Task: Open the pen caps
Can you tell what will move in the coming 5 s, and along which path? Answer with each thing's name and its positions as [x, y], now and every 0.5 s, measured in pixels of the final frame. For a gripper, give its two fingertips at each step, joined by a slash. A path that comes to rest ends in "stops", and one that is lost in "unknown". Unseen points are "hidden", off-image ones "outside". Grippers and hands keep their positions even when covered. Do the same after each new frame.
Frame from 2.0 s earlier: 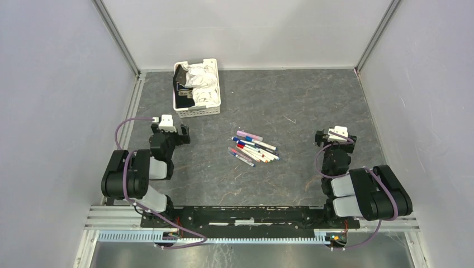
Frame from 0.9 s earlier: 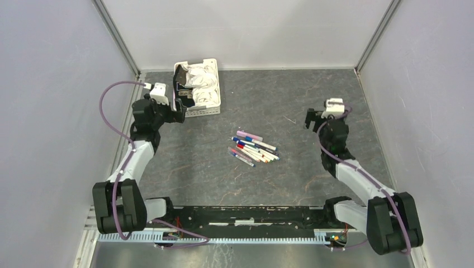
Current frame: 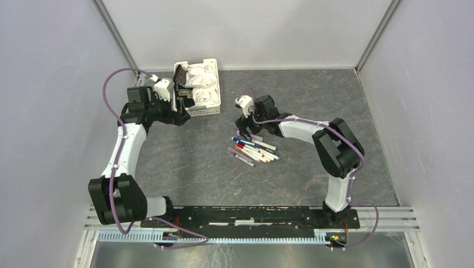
pink highlighter body: [252, 136] [252, 135] [254, 134] [258, 132] [253, 132] [233, 133] [228, 140] [224, 148] [225, 151] [230, 153] hidden
pink highlighter cap: [241, 133] [241, 132] [244, 130] [248, 127] [243, 125] [222, 127] hidden hidden hidden hidden hidden
robot's left gripper: [173, 112]/[190, 116] [178, 114]/[193, 119] [180, 114]/[195, 120] [184, 116]/[197, 124] [189, 119]/[201, 129] [204, 126]/[206, 147] [211, 133]/[205, 155] [210, 143]/[209, 146] [210, 142]/[209, 145] [215, 144]/[214, 147] [196, 130]/[196, 133]
robot's right gripper: [241, 133]/[251, 121] [243, 134]/[248, 127] [244, 131]/[247, 127] [257, 134]/[263, 128] [253, 126]/[256, 123] [229, 131]/[231, 129] [215, 148]/[216, 146] [212, 147]/[213, 146] [211, 148]/[212, 146] [221, 149]/[221, 148] [246, 159]/[247, 158]

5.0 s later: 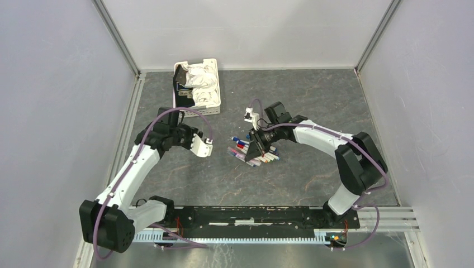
pink highlighter body: hidden [286, 135] [296, 135] hidden hidden hidden [296, 135] stops
white marker body with blue end: [262, 144] [262, 144] [262, 144] [262, 144] [262, 144] [256, 137] [249, 130] [238, 137] [231, 149] [232, 152] [233, 153]
short blue cap: [249, 138] [249, 138] [249, 138] [249, 138] [249, 138] [243, 129] [236, 120] [230, 122] hidden hidden hidden
robot's left gripper: [196, 130]/[195, 133] [203, 146]/[203, 149] [205, 147]/[206, 151] [206, 130]/[210, 148] [203, 105]/[212, 123] [202, 113]/[211, 131] [208, 124]/[213, 143] [211, 127]/[211, 148] [216, 136]/[213, 150] [214, 148]/[213, 150] [213, 150]/[213, 152]
robot's right gripper: [246, 158]/[247, 157] [286, 137]/[288, 137] [291, 133]/[298, 131] [281, 130]/[294, 124] [262, 142]/[269, 135] [264, 145]/[267, 142] [260, 135]/[260, 135] [240, 144]/[240, 144] [231, 149]/[231, 149] [228, 152]/[229, 150] [218, 156]/[219, 155]

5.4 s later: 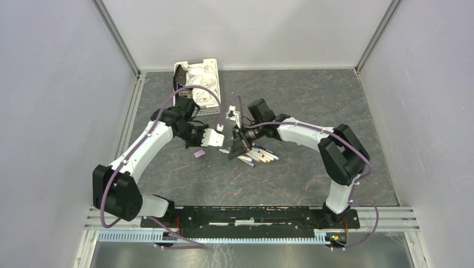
white marker body with blue end: [234, 154] [254, 150] [271, 145] [285, 140] [285, 140] hidden hidden hidden [285, 140] stops
slim dark pen body: [267, 150] [267, 150] [267, 150] [267, 150] [267, 150] [264, 150] [261, 149] [258, 148] stops
robot's left gripper: [207, 144]/[207, 146] [201, 136]/[201, 138] [205, 140]/[205, 143] [205, 136]/[208, 146] [203, 102]/[212, 119] [200, 113]/[210, 128] [201, 115]/[210, 130] stops
robot's right gripper: [229, 157]/[229, 156] [262, 137]/[263, 137] [283, 138]/[284, 137] [283, 135]/[288, 134] [271, 135]/[279, 132] [267, 154]/[271, 151] [264, 155]/[267, 152] [262, 154]/[263, 153] [258, 149]/[260, 147] [261, 146]/[263, 144] [260, 146]/[263, 143]

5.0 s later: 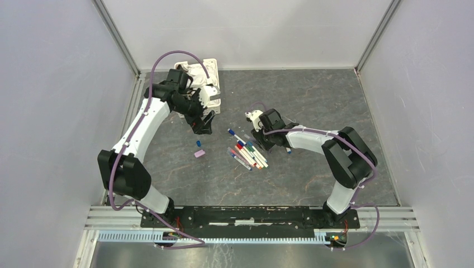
slim dark pen body: [258, 146] [261, 143] [243, 137] [239, 142] hidden hidden [241, 152] [263, 144] [285, 136] [290, 134] [287, 138]
clear pen cap: [247, 137] [250, 133] [231, 129] hidden hidden hidden hidden hidden hidden hidden [210, 152]
robot's left gripper: [204, 117]/[212, 132] [206, 124]/[211, 140] [215, 126]/[214, 146] [221, 136]/[216, 152] [218, 147]/[217, 148] [217, 148]/[217, 149] [215, 145]/[214, 146] [200, 132]/[200, 134] [211, 143]/[210, 144] [211, 141]/[210, 152] [211, 114]/[214, 133]
robot's right gripper: [260, 146]/[263, 143] [261, 143]/[261, 143] [244, 137]/[244, 137] [233, 148]/[233, 148] [231, 151]/[231, 151] [223, 152]/[224, 151] [225, 152]/[225, 152] [246, 159]/[246, 159] [278, 131]/[278, 131] [288, 130]/[289, 129] [288, 130]/[293, 130]

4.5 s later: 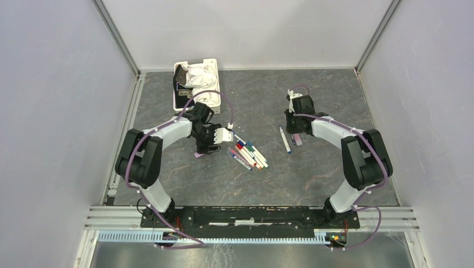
white marker body with teal tip: [258, 153] [258, 153] [258, 153] [258, 153] [258, 153] [261, 156] [263, 157] [264, 155] [252, 149] [241, 154] [239, 155]
robot's left gripper: [211, 140]/[210, 153] [210, 108]/[213, 127] [202, 101]/[209, 121] [202, 112]/[208, 131] [201, 114]/[208, 132] [201, 114]/[208, 133] [201, 116]/[207, 134] [206, 128]/[208, 146] [216, 134]/[215, 153] [226, 146]/[222, 161] [224, 154]/[223, 159]
robot's right gripper: [287, 130]/[290, 130] [287, 130]/[294, 129] [254, 138]/[258, 134] [256, 148]/[260, 145] [257, 149]/[261, 146] [260, 151]/[264, 147] [263, 158]/[268, 155] [265, 153]/[265, 153] [247, 148]/[247, 148] [239, 160]/[239, 160] [235, 160]/[235, 160]

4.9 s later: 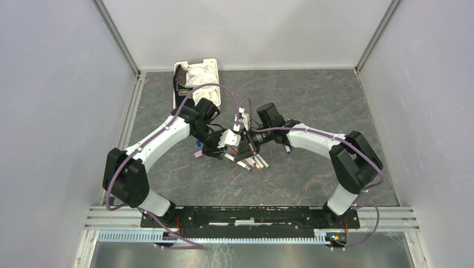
white marker body with teal tip: [239, 155] hidden [238, 155] [257, 155] [266, 145] [270, 141] stops
robot's left gripper: [225, 153]/[223, 159] [223, 158]/[223, 159] [221, 154]/[220, 155] [206, 137]/[206, 138] [210, 140]/[210, 140] [210, 137]/[210, 146] [209, 111]/[211, 127] [199, 90]/[207, 110] [187, 83]/[202, 102] [199, 105]/[208, 124] [205, 124]/[208, 143]
robot's right gripper: [235, 159]/[235, 159] [230, 162]/[232, 160] [229, 161]/[229, 160] [251, 160]/[252, 159] [263, 142]/[265, 142] [269, 138]/[271, 138] [270, 138]/[276, 136] [234, 126]/[242, 121] [236, 136]/[241, 132] [236, 133]/[237, 132] [236, 126]/[236, 126]

